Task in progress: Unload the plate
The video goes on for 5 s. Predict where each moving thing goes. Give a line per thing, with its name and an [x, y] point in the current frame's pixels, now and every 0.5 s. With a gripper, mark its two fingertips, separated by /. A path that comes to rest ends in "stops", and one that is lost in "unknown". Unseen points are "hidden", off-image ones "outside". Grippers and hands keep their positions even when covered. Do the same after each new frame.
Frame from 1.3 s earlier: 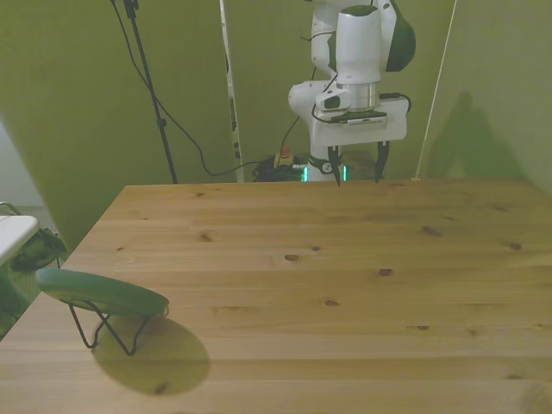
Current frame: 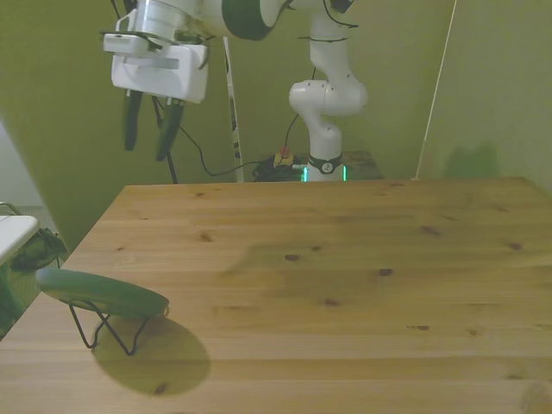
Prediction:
green plate: [102, 293] [102, 293] [102, 293] [102, 293] [102, 293] [102, 293] [98, 293] [80, 296] [63, 266] [80, 170] [212, 198]
black wire plate stand: [113, 325] [113, 325] [113, 325] [113, 325] [113, 325] [113, 325] [110, 325] [98, 327] [86, 331] stops
gripper: [126, 147]/[153, 157] [120, 151]/[151, 158] [105, 180]/[134, 179] [101, 249]/[133, 255] [98, 282]/[130, 293] [90, 282]/[119, 293] [94, 285]/[110, 292] [98, 287]/[104, 289] [93, 263]/[93, 263] [129, 130]/[129, 130] [265, 180]/[265, 180]

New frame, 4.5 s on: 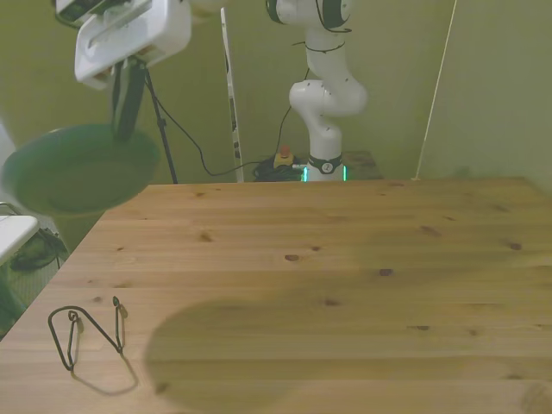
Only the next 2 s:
green plate: [80, 170] [212, 198] [227, 267] [219, 269] [221, 273]
gripper: [129, 130]/[129, 130] [265, 180]/[265, 180] [269, 265]/[269, 265] [256, 274]/[256, 274] [252, 270]/[254, 271]

